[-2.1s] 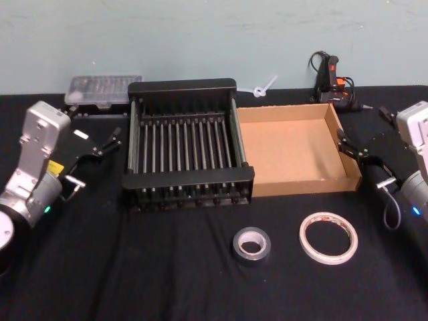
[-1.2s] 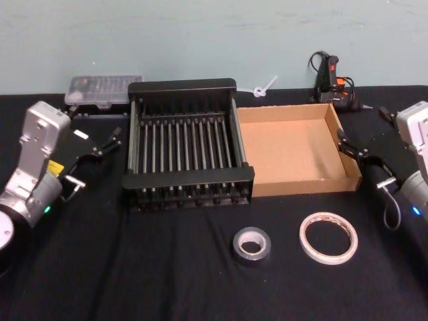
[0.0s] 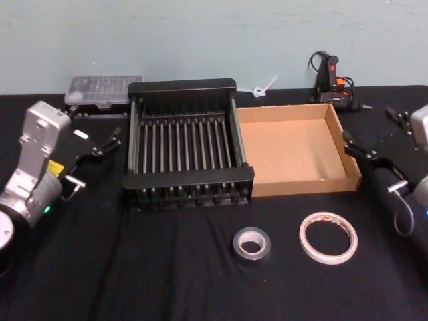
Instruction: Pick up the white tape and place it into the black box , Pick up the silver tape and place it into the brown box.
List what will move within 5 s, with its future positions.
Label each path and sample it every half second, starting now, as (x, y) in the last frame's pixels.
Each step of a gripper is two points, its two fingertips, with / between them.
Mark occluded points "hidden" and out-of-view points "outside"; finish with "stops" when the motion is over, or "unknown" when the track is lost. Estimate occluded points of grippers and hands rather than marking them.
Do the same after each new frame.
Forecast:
robot's right gripper: (345, 131)/(385, 111) (352, 158)/(391, 137) (344, 194)/(381, 172) (336, 217)/(370, 196) (331, 223)/(364, 204) (327, 224)/(359, 206) (326, 225)/(358, 207) (326, 226)/(358, 208) (326, 226)/(358, 208) (327, 225)/(355, 209) (335, 220)/(348, 213)

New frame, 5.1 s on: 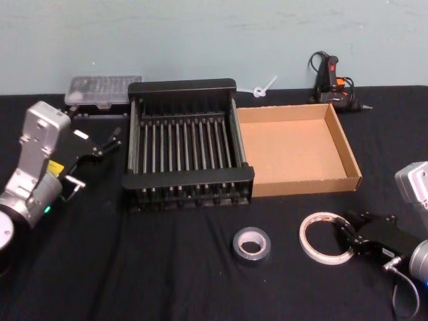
white tape roll: (328, 239) (330, 237) (328, 231) (316, 208) (298, 175) (277, 151) (253, 143) (228, 135) (219, 131) (218, 151) (218, 156)
robot's right gripper: (337, 220)/(347, 214) (341, 219)/(345, 216) (341, 216)/(345, 214) (335, 190)/(339, 188) (317, 152)/(322, 149) (289, 128)/(293, 126) (255, 120)/(259, 117) (233, 114)/(237, 111) (232, 113)/(236, 110) (228, 114)/(238, 107) (220, 120)/(245, 102)

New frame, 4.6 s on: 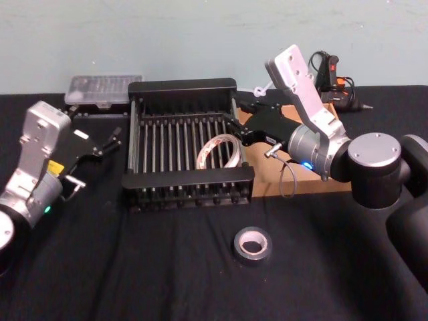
robot's right gripper: (226, 115)/(240, 106) (219, 121)/(247, 101) (219, 121)/(251, 100) (238, 123)/(270, 100) (274, 131)/(307, 107) (277, 173)/(307, 147) (264, 205)/(292, 178) (256, 224)/(282, 196) (253, 236)/(277, 207) (250, 241)/(274, 212) (250, 241)/(274, 213)

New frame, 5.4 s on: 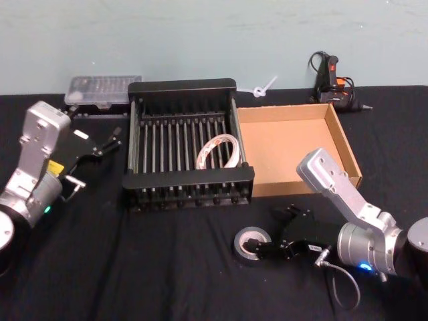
silver tape roll: (253, 246) (253, 246) (256, 245) (260, 243) (264, 233) (283, 198) (303, 161) (312, 142) (313, 137) (312, 141) (310, 148)
robot's right gripper: (250, 241)/(275, 213) (252, 238)/(272, 215) (258, 231)/(267, 221) (262, 229)/(266, 224) (265, 220)/(269, 215) (287, 182)/(292, 178) (311, 145)/(316, 142) (318, 129)/(324, 126) stops

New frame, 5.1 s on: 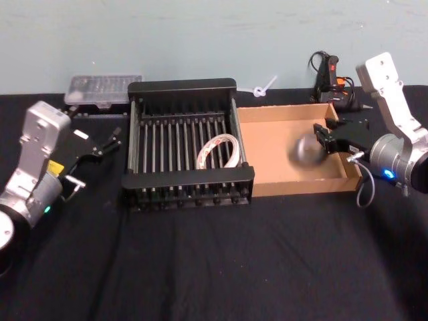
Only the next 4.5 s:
robot's right gripper: (317, 126)/(325, 123) (308, 129)/(332, 119) (304, 132)/(337, 117) (308, 125)/(344, 110) (334, 97)/(377, 83) (345, 108)/(389, 94) stops

